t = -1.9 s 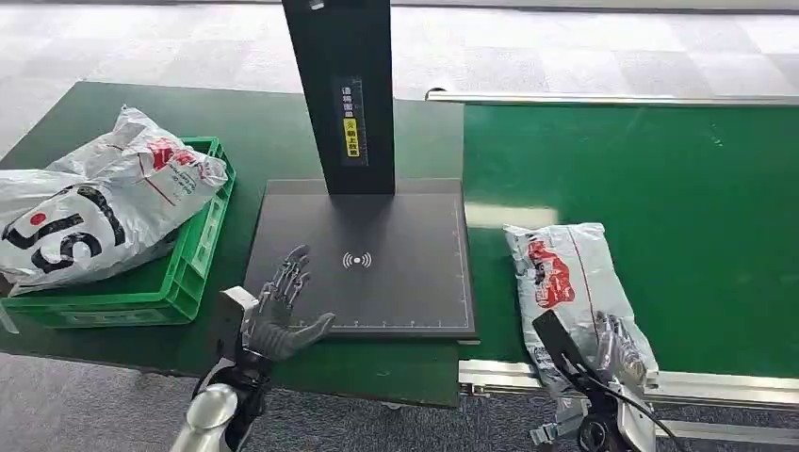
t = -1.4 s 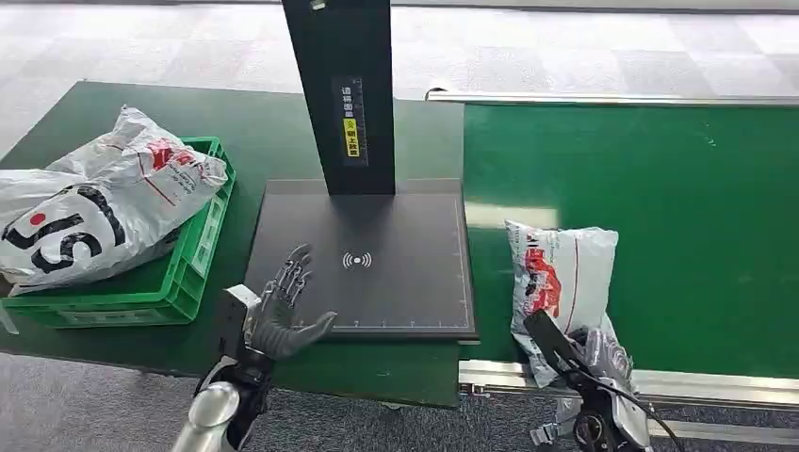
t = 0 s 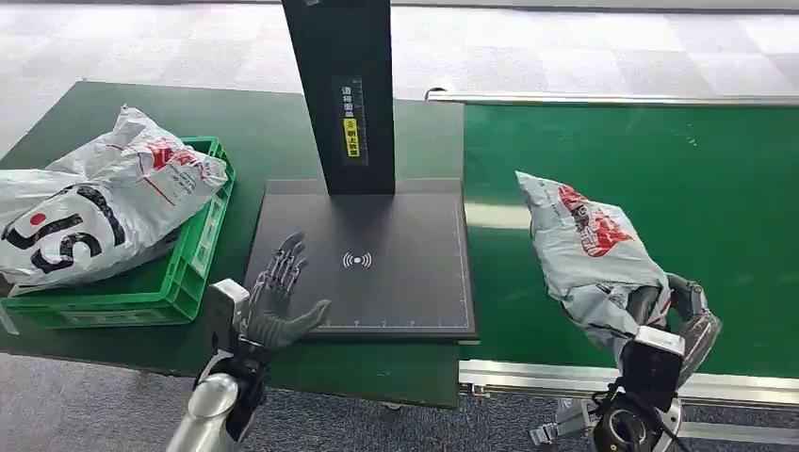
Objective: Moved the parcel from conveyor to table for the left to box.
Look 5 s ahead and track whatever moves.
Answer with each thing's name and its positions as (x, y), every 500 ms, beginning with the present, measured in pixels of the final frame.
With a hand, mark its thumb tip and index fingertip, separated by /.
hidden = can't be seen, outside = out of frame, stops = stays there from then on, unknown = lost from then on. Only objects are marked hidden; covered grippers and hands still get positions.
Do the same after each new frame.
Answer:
white parcel bag with red print: (595, 263) (560, 244) (493, 226) (411, 228) (382, 243) (381, 255) (382, 266) stops
left robot hand: (328, 302)/(302, 234) (324, 290)/(296, 220) (318, 277)/(289, 205) (321, 261)/(294, 188) (331, 254)/(307, 179) (336, 257)/(312, 183) (331, 266)/(306, 195) (325, 284)/(298, 213) (329, 301)/(299, 230) (370, 274)/(342, 197) (383, 267)/(356, 189)
right robot hand: (648, 290)/(668, 276) (614, 253)/(630, 236) (543, 218)/(550, 199) (433, 232)/(432, 212) (376, 279)/(375, 256) (372, 294)/(373, 253) (392, 292)/(391, 226) (452, 279)/(438, 217) (532, 277)/(506, 219) (558, 271)/(528, 216) (563, 271)/(533, 216)

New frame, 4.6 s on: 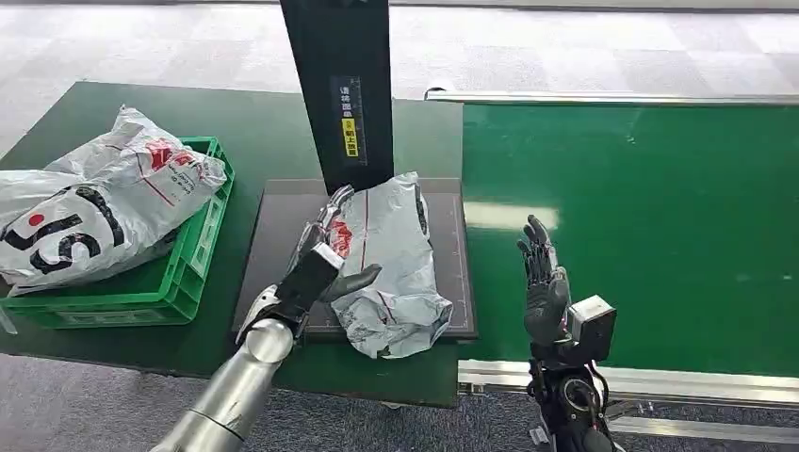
white parcel bag with red print: (383, 266) (383, 266) (381, 269) (380, 272) (387, 277) (383, 270) (370, 253) (307, 209) (137, 155) (176, 204) (221, 257)
left robot hand: (380, 267)/(352, 189) (383, 267)/(357, 189) (396, 274)/(390, 216) (401, 282)/(407, 234) (407, 289)/(415, 250) (400, 272)/(405, 238) (381, 241)/(380, 203) (297, 191)/(292, 147) (102, 120)/(101, 81) (52, 147)/(15, 82) (43, 137)/(7, 74)
right robot hand: (561, 271)/(531, 216) (563, 271)/(533, 216) (563, 275)/(535, 221) (563, 277)/(536, 224) (566, 279)/(539, 226) (576, 286)/(549, 232) (590, 296)/(563, 239) (605, 312)/(579, 252) (612, 318)/(584, 258) (611, 310)/(584, 250) (611, 310)/(584, 250)

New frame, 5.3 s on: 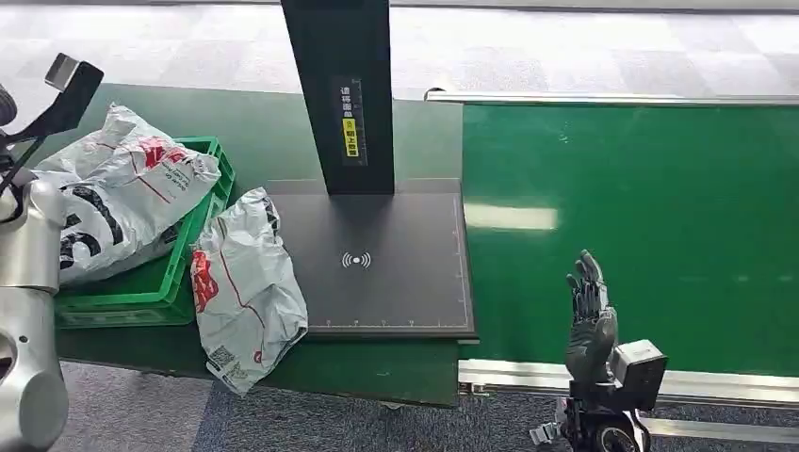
white parcel bag with red print: (247, 288) (247, 288) (247, 288) (247, 288) (247, 289) (247, 295) (246, 300) (259, 302) (281, 292) (285, 234) (206, 200)
left robot hand: (37, 131)/(2, 69) (127, 84)/(70, 61) (169, 135)/(106, 50) (199, 174)/(162, 94) (220, 224)/(225, 154) (229, 243)/(234, 188) (239, 262)/(242, 221) (252, 264)/(257, 232) (266, 249)/(273, 219) (251, 209)/(257, 164) (157, 158)/(147, 114)
right robot hand: (611, 310)/(584, 250) (609, 310)/(582, 250) (607, 304)/(578, 245) (607, 305)/(579, 246) (603, 305)/(575, 247) (599, 302)/(570, 246) (595, 300)/(566, 244) (595, 301)/(566, 245) (599, 304)/(570, 248) (603, 306)/(573, 249) (606, 310)/(577, 251)

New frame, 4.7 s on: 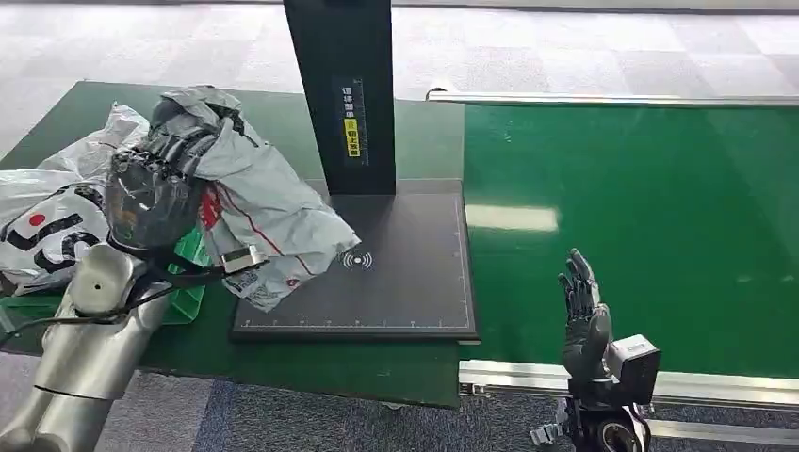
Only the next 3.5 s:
white parcel bag with red print: (253, 201) (175, 200) (122, 192) (99, 198) (95, 210) (102, 227) stops
left robot hand: (220, 179)/(217, 131) (115, 145)/(100, 102) (60, 177)/(32, 127) (35, 199)/(11, 164) (27, 215)/(3, 187) (30, 228)/(4, 200) (41, 194)/(2, 189) (25, 189)/(1, 186)
right robot hand: (604, 307)/(574, 248) (607, 312)/(578, 253) (603, 315)/(574, 257) (592, 302)/(564, 247) (584, 295)/(556, 241) (578, 292)/(549, 238) (582, 298)/(555, 244) (585, 300)/(557, 244)

